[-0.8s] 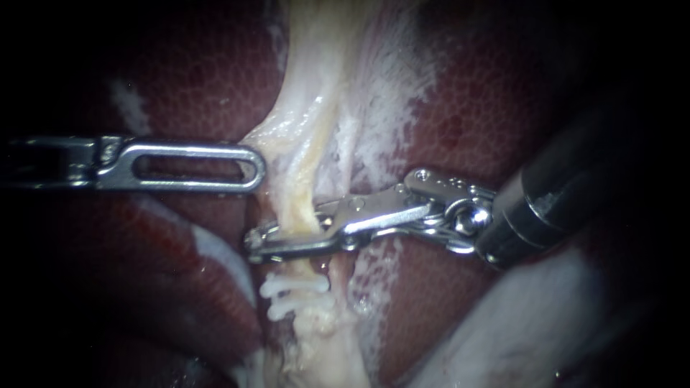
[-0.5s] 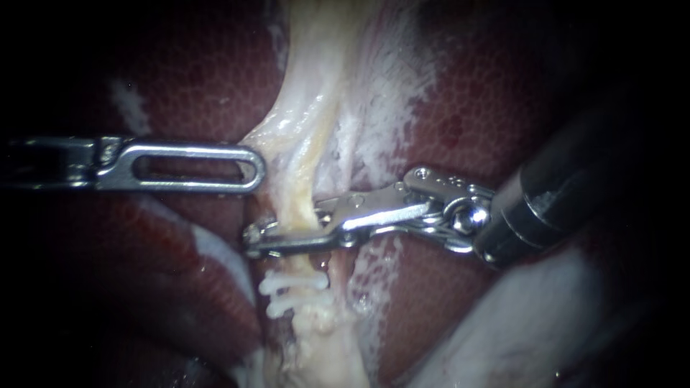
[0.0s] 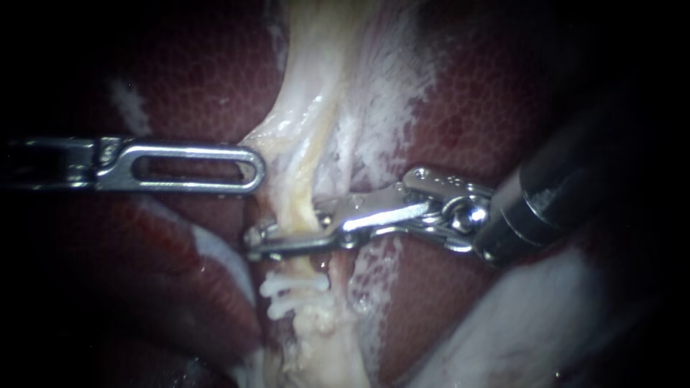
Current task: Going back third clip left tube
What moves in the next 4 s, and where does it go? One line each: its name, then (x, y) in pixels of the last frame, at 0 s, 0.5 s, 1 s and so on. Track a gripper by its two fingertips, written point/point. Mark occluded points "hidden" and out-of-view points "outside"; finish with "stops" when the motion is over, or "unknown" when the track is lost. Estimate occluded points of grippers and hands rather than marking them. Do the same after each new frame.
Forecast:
pale gallbladder neck and duct: (303, 162) (302, 162) (302, 162) (302, 163) (302, 163) (306, 164) (316, 166) (326, 168) (325, 168)
white surgical clip: (289, 236) (290, 234) (290, 233) (291, 236) (291, 236) (296, 236) (309, 236) (320, 234) (319, 234)
left gripper: (263, 170)/(259, 174) (262, 170)/(258, 174) (262, 170)/(257, 173) (261, 169)/(257, 173) (261, 170)/(257, 174) (266, 172)/(261, 175) (287, 179)/(282, 181) (310, 184)/(305, 186) (307, 184)/(302, 186)
right gripper: (249, 254)/(249, 236) (277, 266)/(275, 219) (314, 275)/(308, 205) (387, 272)/(370, 203) (433, 254)/(417, 183) (432, 256)/(416, 183) stops

